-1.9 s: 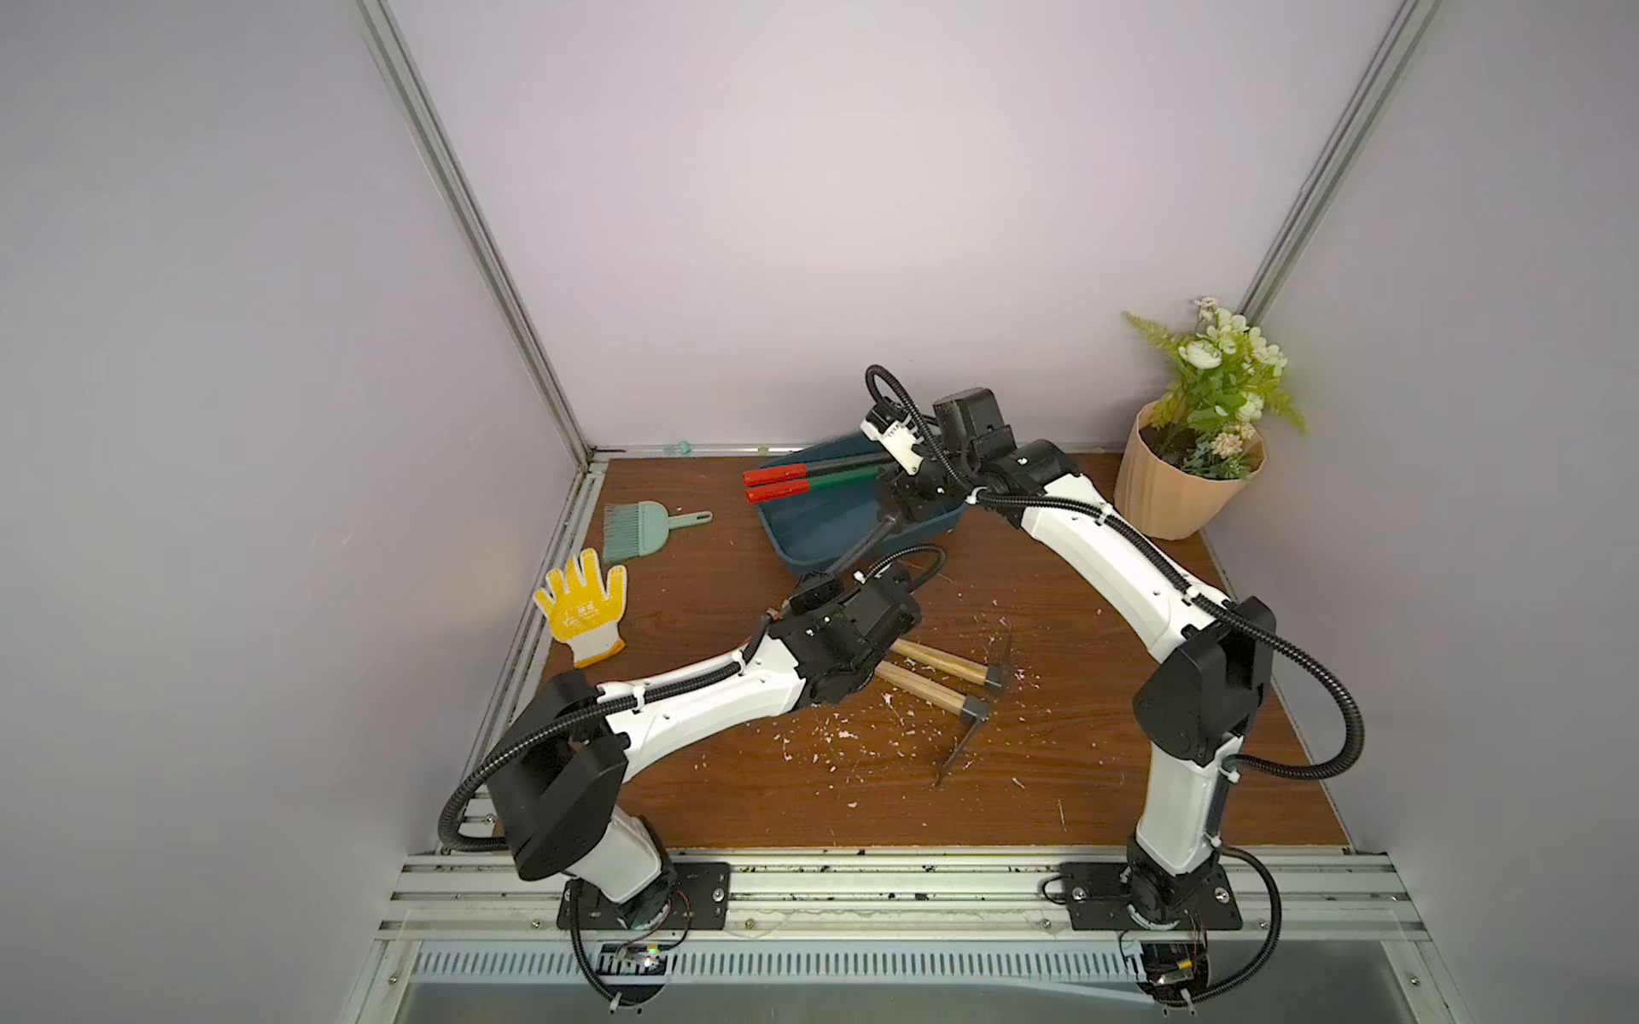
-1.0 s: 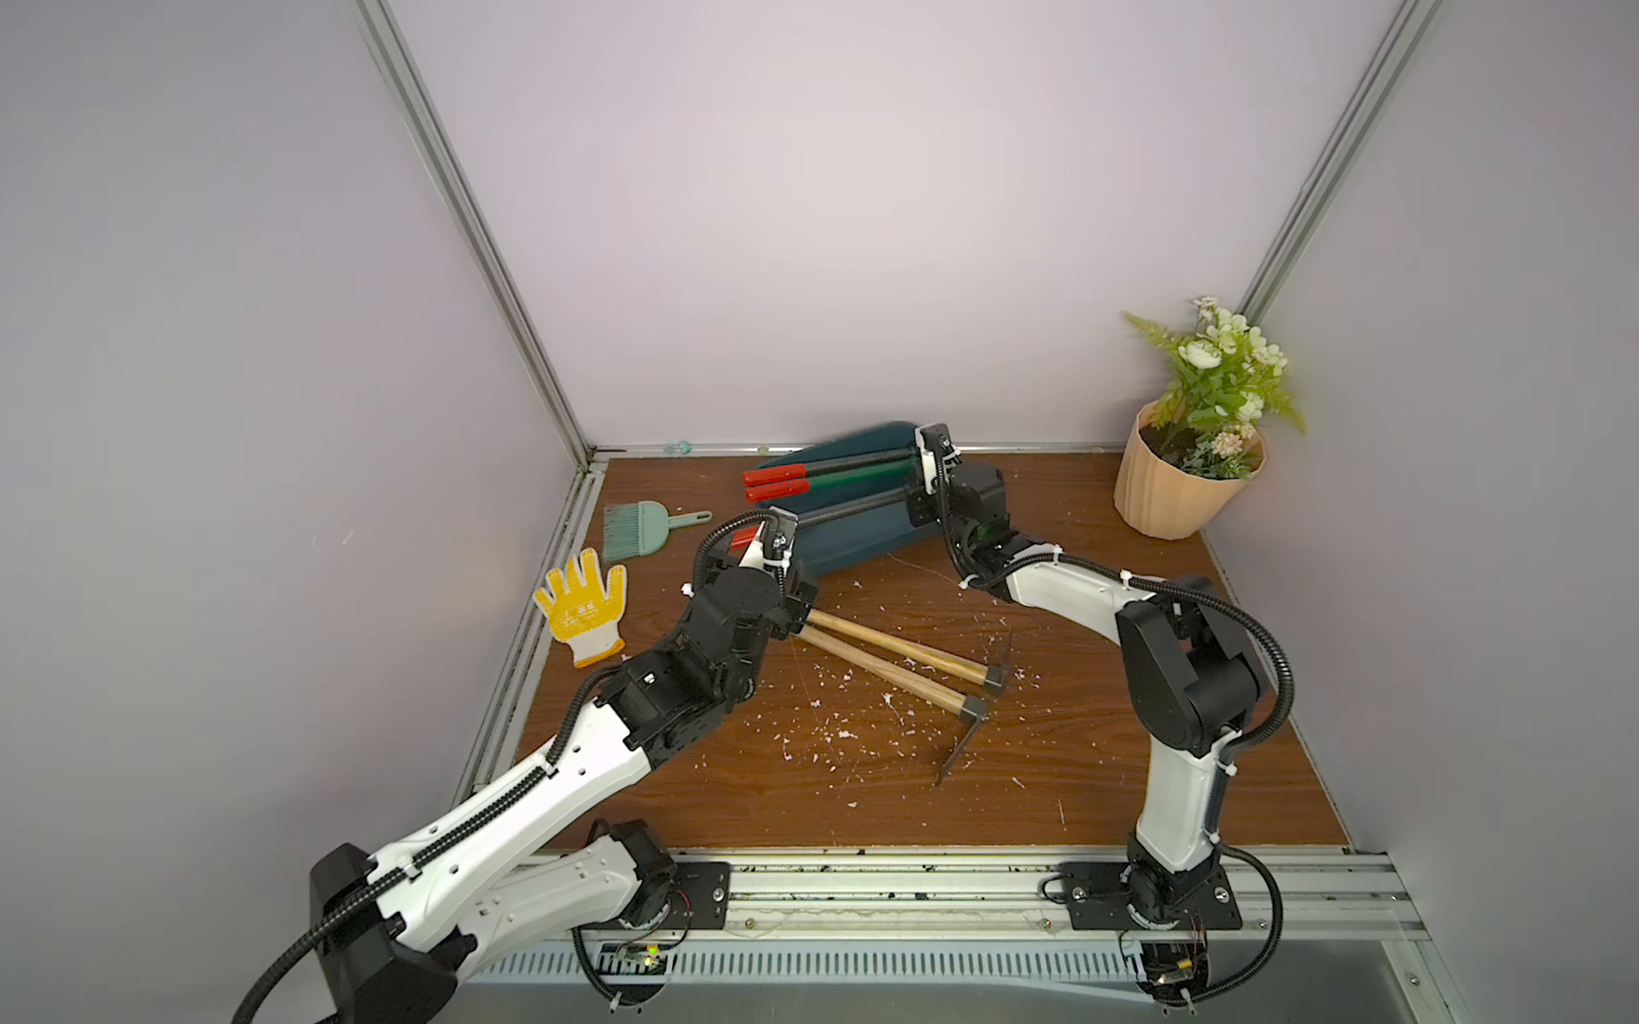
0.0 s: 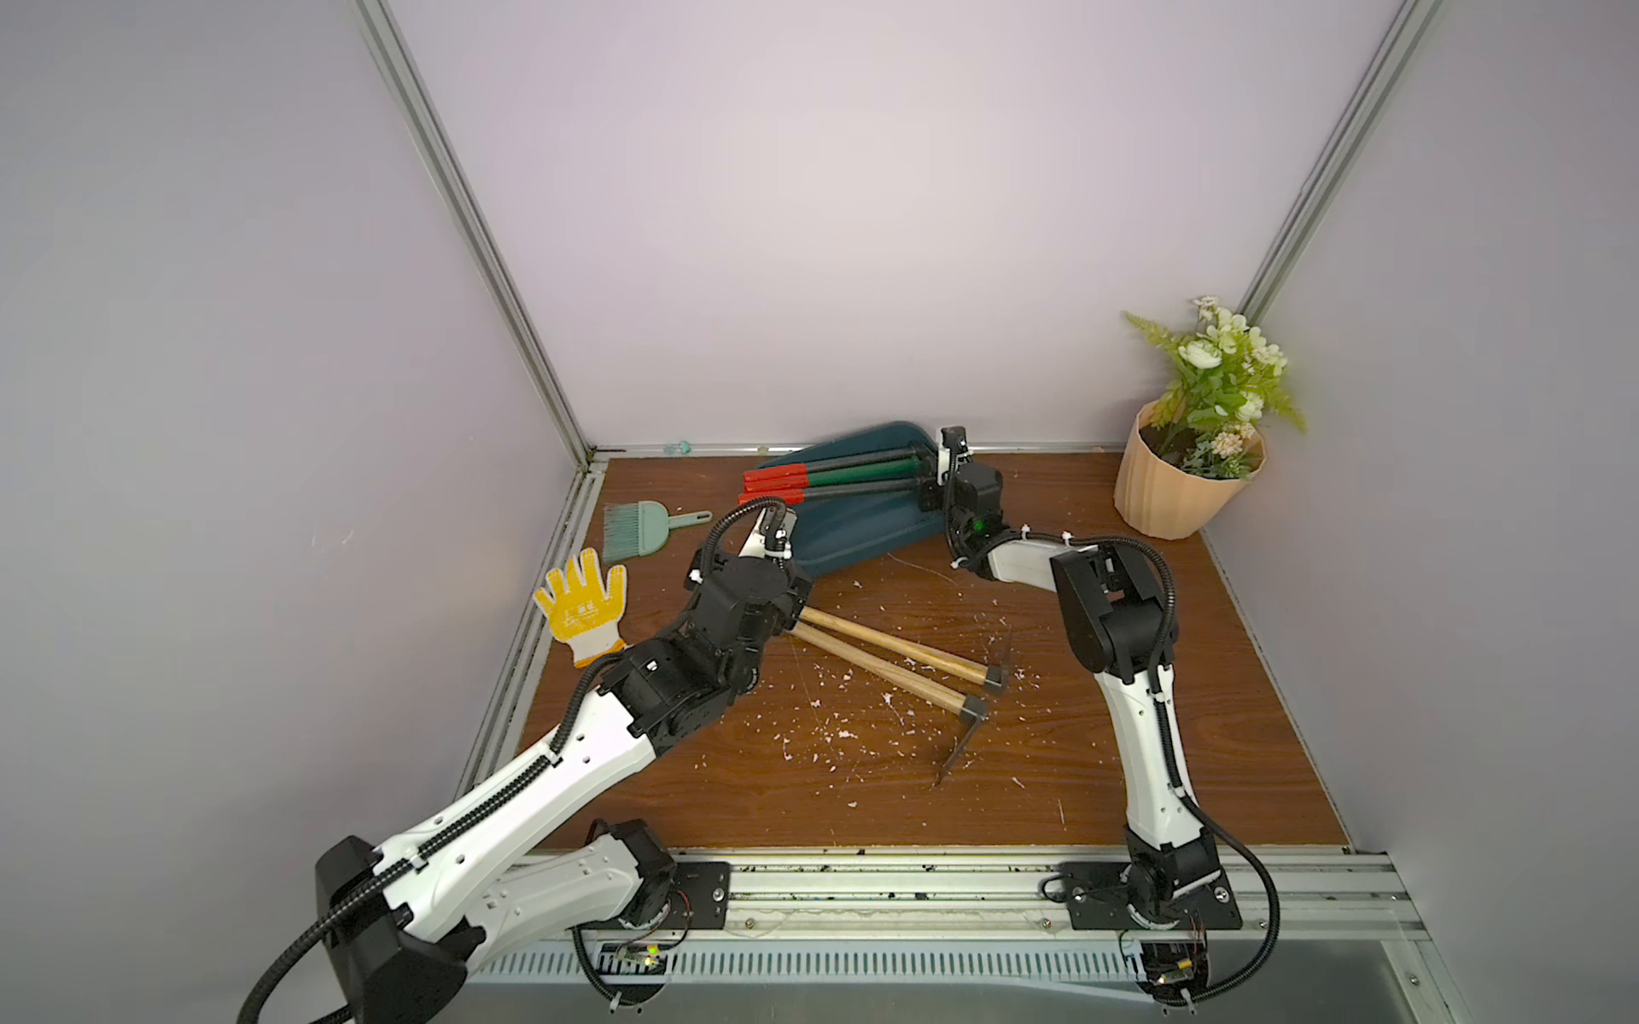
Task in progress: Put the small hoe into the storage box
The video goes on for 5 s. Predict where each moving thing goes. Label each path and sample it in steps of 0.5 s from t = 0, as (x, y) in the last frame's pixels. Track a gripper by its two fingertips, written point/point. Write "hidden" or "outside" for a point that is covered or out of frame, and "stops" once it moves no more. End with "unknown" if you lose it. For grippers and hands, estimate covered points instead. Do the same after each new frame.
robot's left gripper: (725, 541)/(790, 561) (736, 540)/(798, 561) (731, 552)/(793, 572) (730, 561)/(793, 574) (722, 561)/(784, 571) (720, 561)/(782, 571) (735, 575)/(794, 583) (778, 574)/(832, 584) stops
robot's right gripper: (928, 461)/(929, 461) (922, 459)/(934, 457) (916, 429)/(929, 426) (883, 464)/(893, 460) (872, 484)/(882, 481) (870, 480)/(879, 477) (907, 482)/(920, 478) (977, 568)/(994, 570) (1000, 634)/(1017, 639) stops

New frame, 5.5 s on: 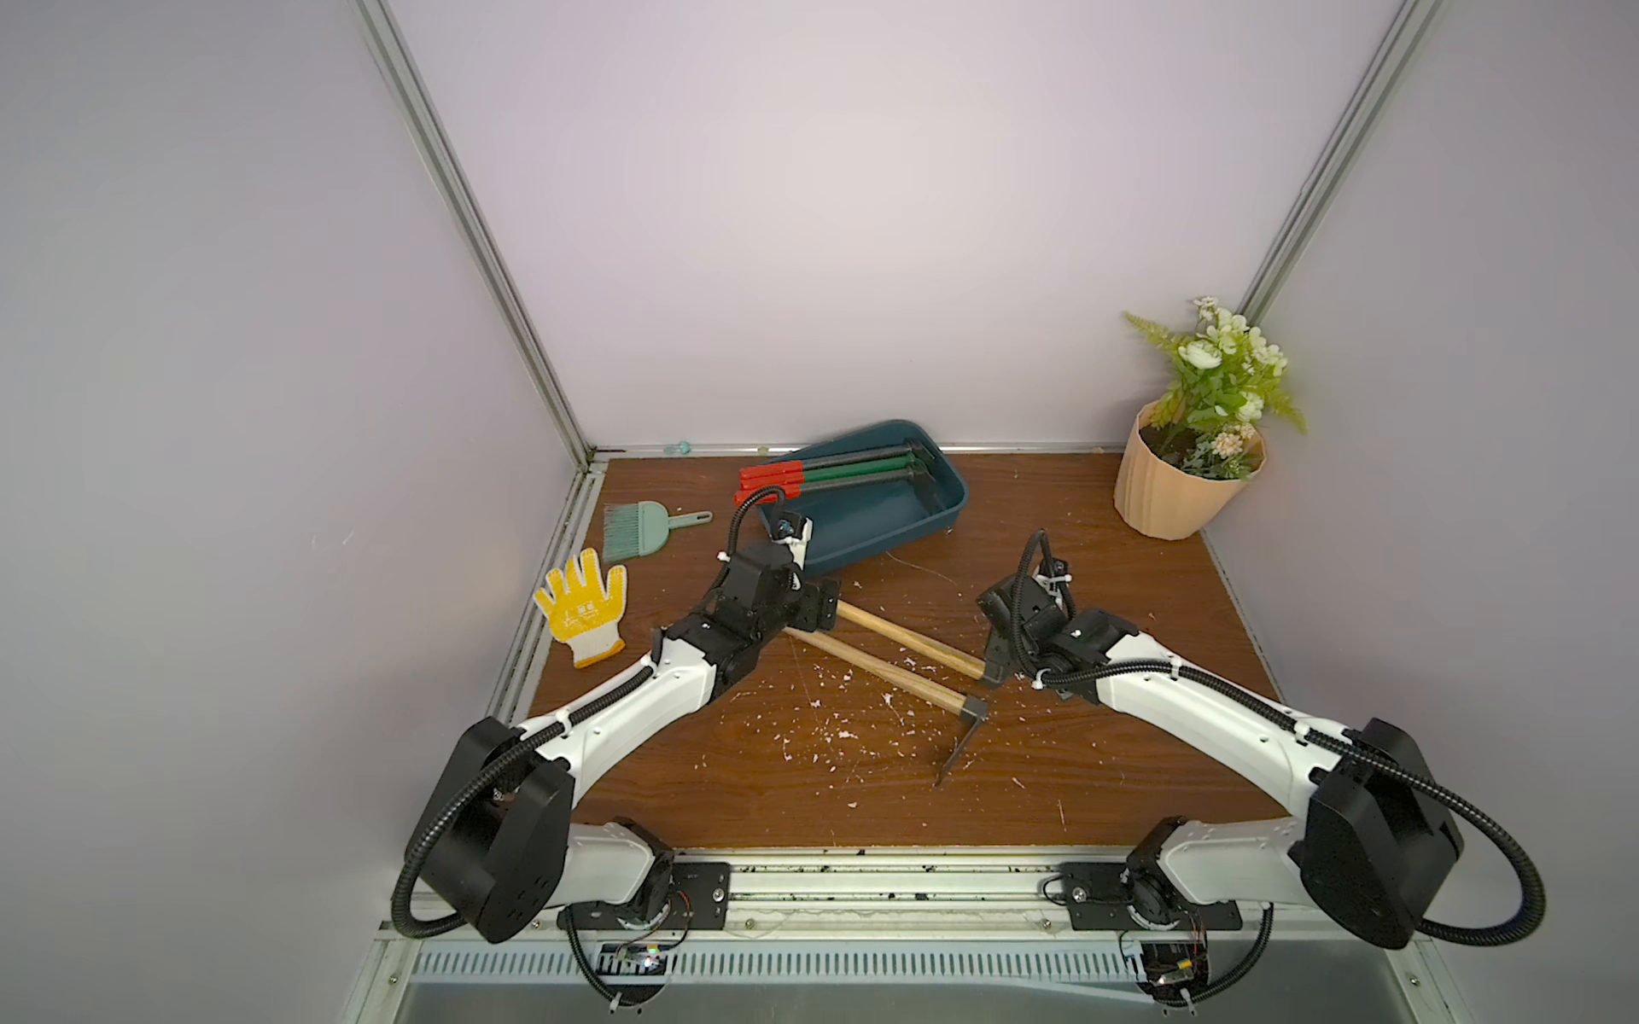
small wooden-handled hoe: (904, 637) (904, 571) (896, 571) (901, 562) (896, 578) (894, 585) (896, 589) (905, 600) (904, 606) (891, 595) (853, 550)
robot's left gripper: (785, 571)/(838, 581) (826, 560)/(876, 585) (834, 559)/(881, 592) (845, 570)/(887, 606) (853, 573)/(872, 590) (863, 599)/(871, 607) (881, 619)/(888, 627) (884, 630)/(891, 638) (887, 629)/(894, 638) (855, 578)/(889, 610) (736, 543)/(794, 565)
robot's right gripper: (1016, 639)/(1018, 640) (1016, 533)/(1018, 533) (1003, 507)/(1005, 506) (1006, 491)/(1008, 491) (1000, 492)/(1002, 491) (997, 485)/(1021, 476) (1022, 518)/(1050, 506) (1007, 523)/(1033, 510) (1003, 517)/(1016, 511) (1000, 520)/(1002, 519) (939, 472)/(940, 472)

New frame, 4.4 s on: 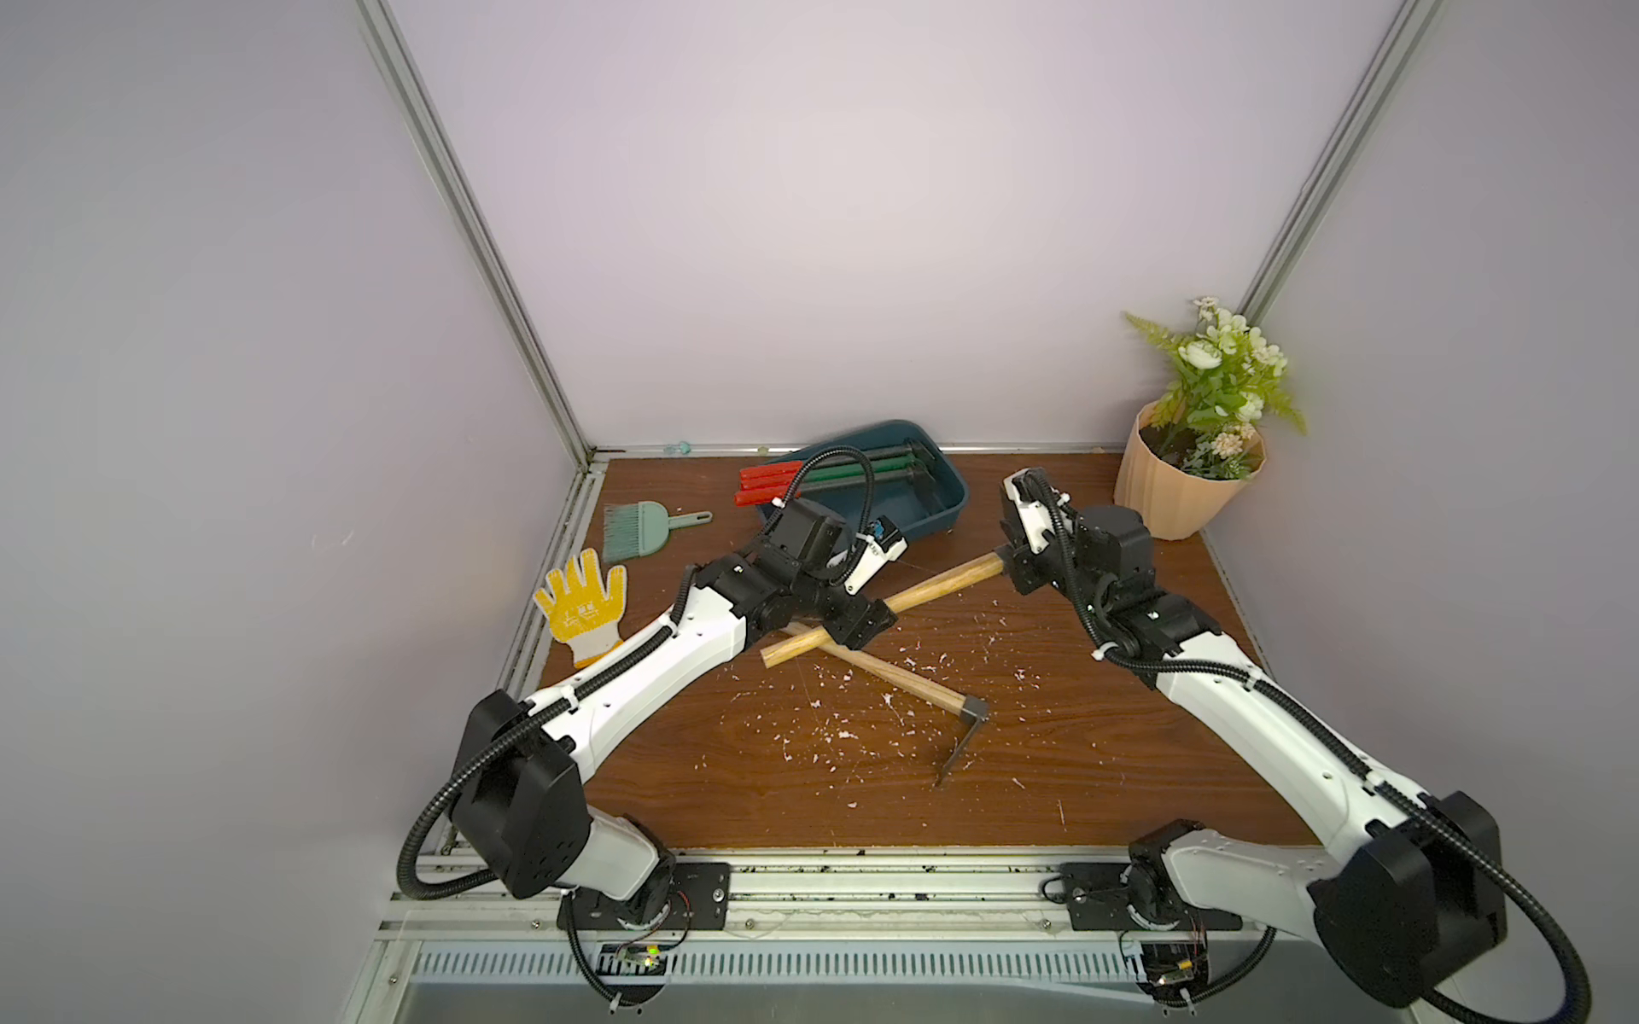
small wooden-handled hoe: (896, 602) (858, 556) (856, 567) (841, 540) (828, 516) stops
robot's left gripper: (865, 588)/(895, 620) (752, 543)/(808, 567) (575, 537)/(653, 522) (583, 546)/(660, 534) (592, 547)/(668, 537) (625, 540)/(698, 540) (665, 537)/(735, 549) (673, 538)/(741, 551) (690, 543)/(756, 552) (712, 548)/(773, 553) (732, 553)/(792, 560)
robot's right gripper: (1001, 523)/(1003, 522) (949, 476)/(951, 476) (941, 501)/(942, 500) (923, 466)/(924, 465) (908, 451)/(909, 450) (910, 463)/(911, 462) (913, 467)/(918, 465) (910, 470)/(923, 465) (917, 474)/(932, 467) (939, 595)/(953, 590) (964, 719)/(981, 720)

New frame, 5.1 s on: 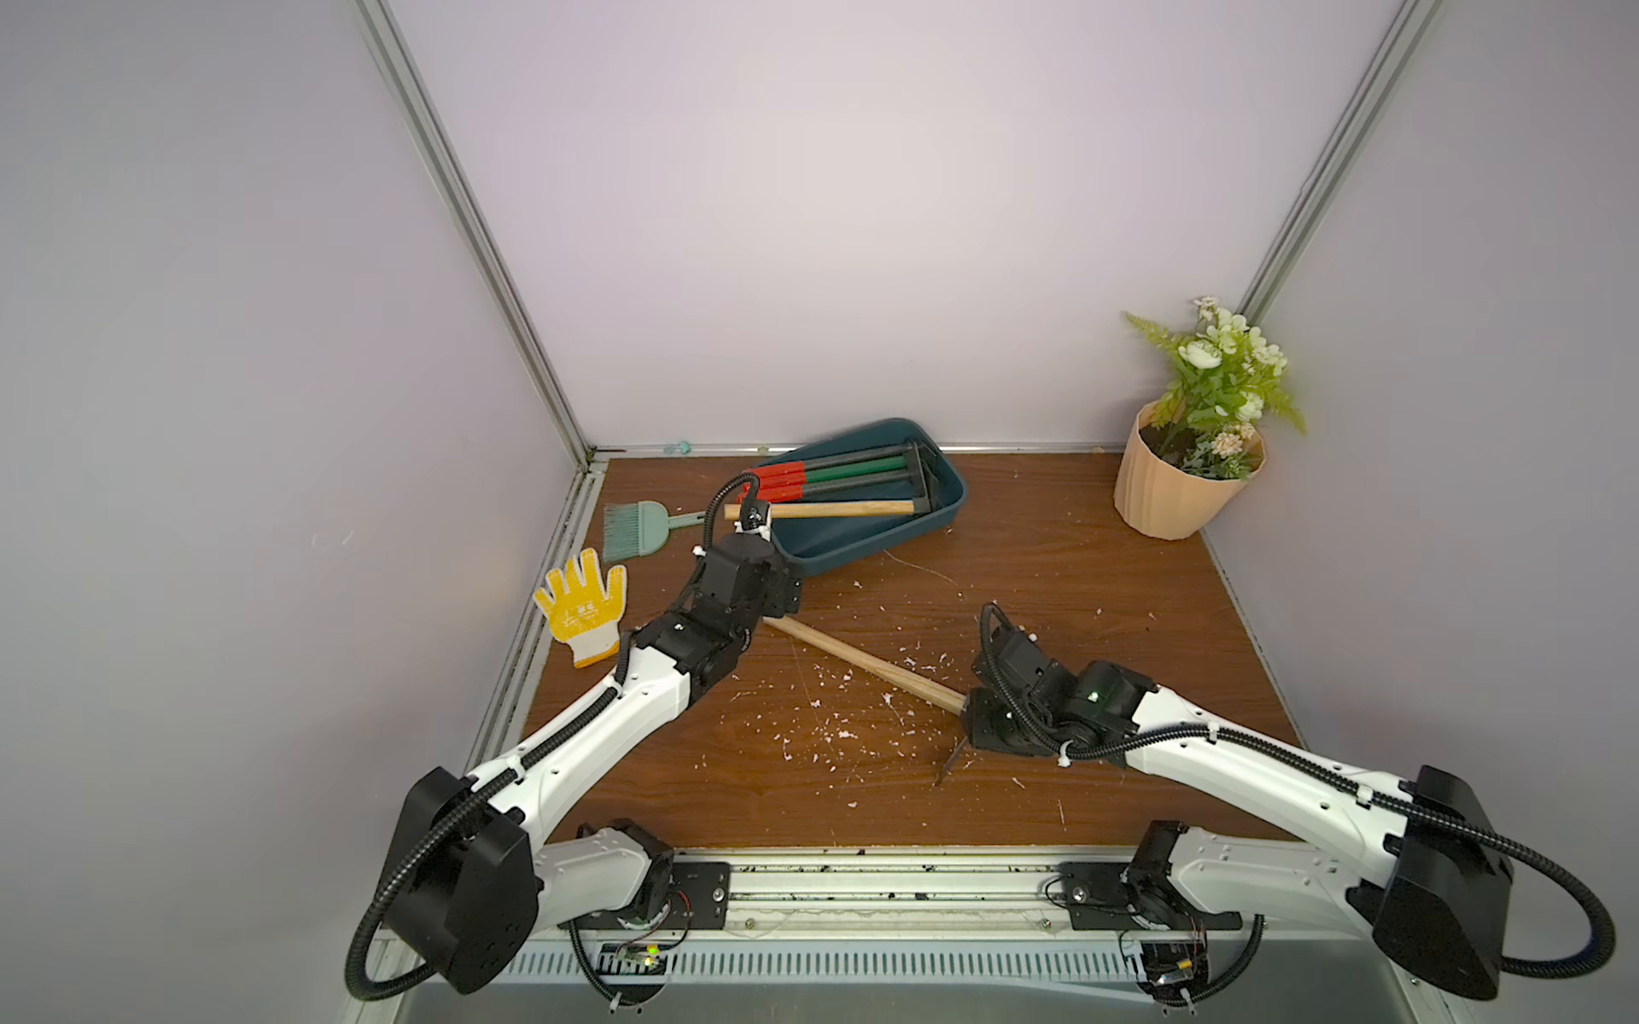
wooden-handled hoe with long blade: (894, 678) (891, 678) (860, 704) (872, 637) (885, 563) (885, 552) (884, 551) (880, 558) (880, 565) (888, 576) (894, 582)
robot's left gripper: (732, 554)/(792, 560) (729, 551)/(789, 557) (733, 552)/(792, 559) (796, 565)/(851, 593) (814, 568)/(862, 609) (799, 562)/(844, 601) (789, 555)/(831, 589) (814, 596)/(822, 607) (830, 608)/(840, 618) (849, 619)/(858, 629) (852, 631)/(860, 641)
robot's right gripper: (963, 729)/(983, 733) (952, 744)/(976, 750) (969, 725)/(973, 727) (1002, 612)/(1003, 612) (989, 551)/(991, 551) (993, 543)/(995, 542) (999, 537)/(1001, 537) (992, 541)/(997, 540) (1016, 522)/(1044, 515) (998, 551)/(1024, 540) (993, 530)/(1018, 518)

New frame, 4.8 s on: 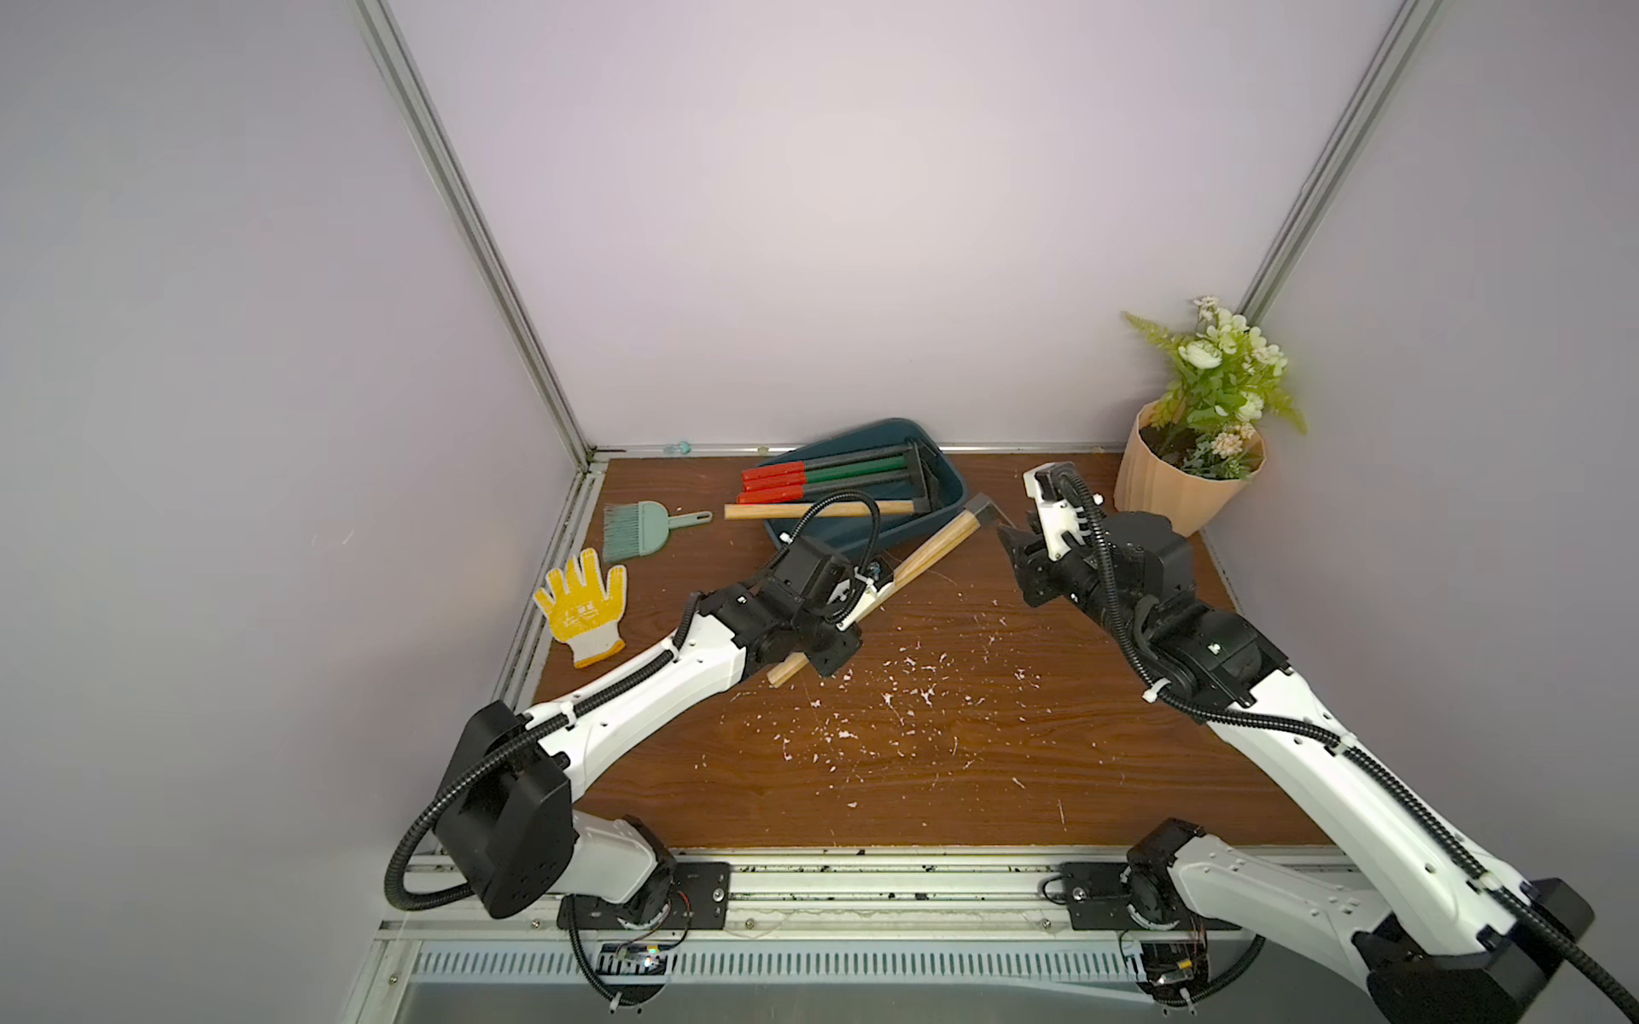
wooden-handled hoe with long blade: (894, 581) (894, 585) (892, 586) (895, 585) (898, 586) (901, 589) (905, 602) (907, 608) (889, 592) (848, 542) (815, 490)
robot's left gripper: (851, 627)/(860, 637) (853, 632)/(862, 642) (854, 632)/(862, 643) (842, 602)/(851, 613) (841, 618)/(848, 627) (864, 623)/(871, 633) (871, 638)/(877, 648) (867, 653)/(874, 662) (815, 559)/(868, 606) (669, 521)/(751, 530) (650, 532)/(733, 537)
robot's right gripper: (997, 531)/(1023, 519) (992, 533)/(1015, 522) (1009, 533)/(1013, 531) (1003, 521)/(1005, 520) (1006, 517)/(1033, 508) (1003, 541)/(1026, 528) (1004, 531)/(1026, 518) (1008, 526)/(1010, 525) (997, 512)/(998, 511) (946, 488)/(948, 487) (908, 432)/(909, 432)

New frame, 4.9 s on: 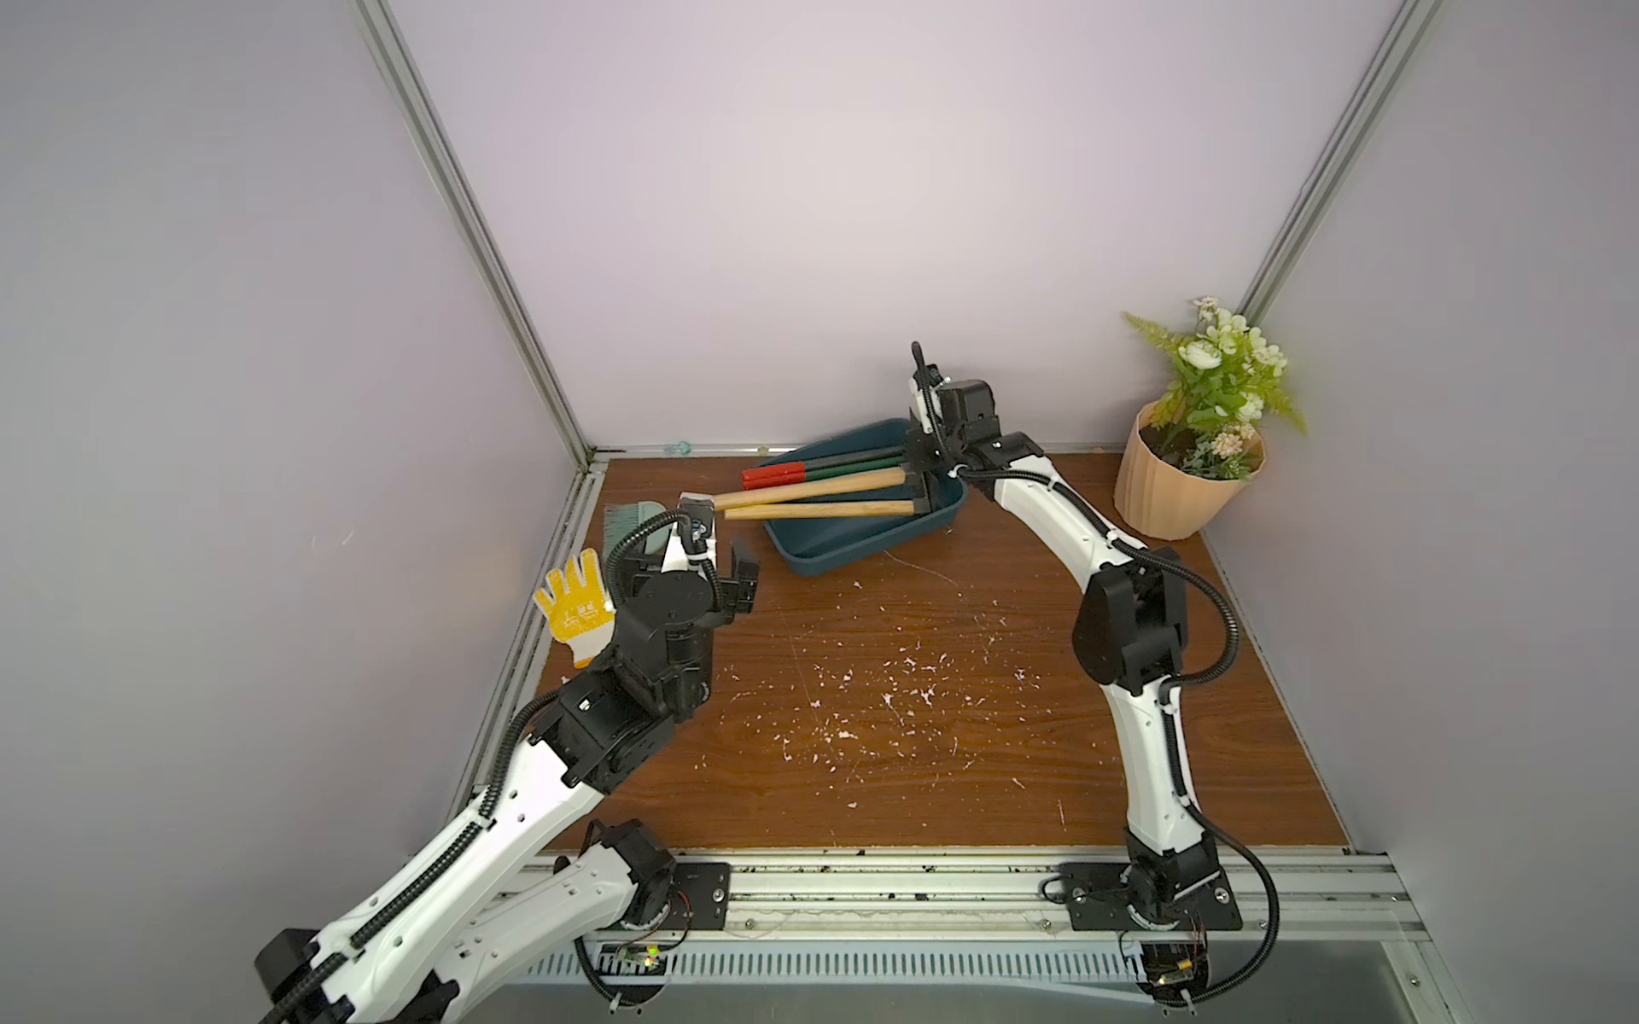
robot's left gripper: (651, 531)/(734, 536) (650, 534)/(732, 541) (655, 534)/(736, 542) (660, 535)/(740, 543) (676, 539)/(753, 549) stops
robot's right gripper: (912, 436)/(914, 436) (913, 446)/(914, 446) (918, 455)/(919, 455) (920, 429)/(938, 424) (870, 475)/(878, 471) (920, 485)/(920, 485) (918, 462)/(918, 462) (911, 449)/(911, 449) (905, 442)/(905, 442) (893, 446)/(893, 446) (851, 473)/(851, 473)

